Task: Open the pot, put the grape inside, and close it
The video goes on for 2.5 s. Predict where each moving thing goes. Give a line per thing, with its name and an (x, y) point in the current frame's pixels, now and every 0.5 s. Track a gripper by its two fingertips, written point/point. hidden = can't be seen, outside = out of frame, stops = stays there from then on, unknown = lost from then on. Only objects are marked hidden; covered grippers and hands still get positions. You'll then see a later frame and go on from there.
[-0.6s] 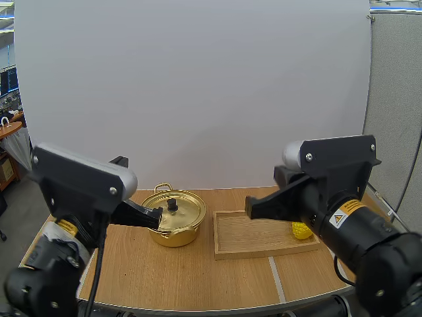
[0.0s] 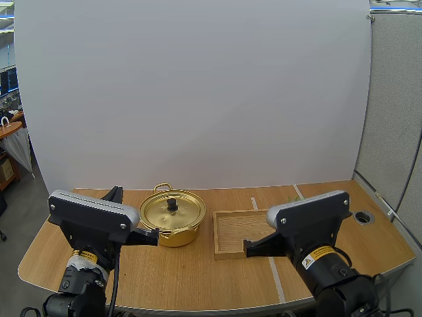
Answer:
robot's left gripper: (121, 191)/(121, 191) (126, 205)/(126, 205) (125, 227)/(126, 227) (122, 234)/(122, 234) stops
robot's right gripper: (277, 211)/(277, 211) (278, 227)/(278, 227) (276, 238)/(276, 238) (276, 242)/(276, 242) (281, 241)/(281, 241) (281, 241)/(281, 241)

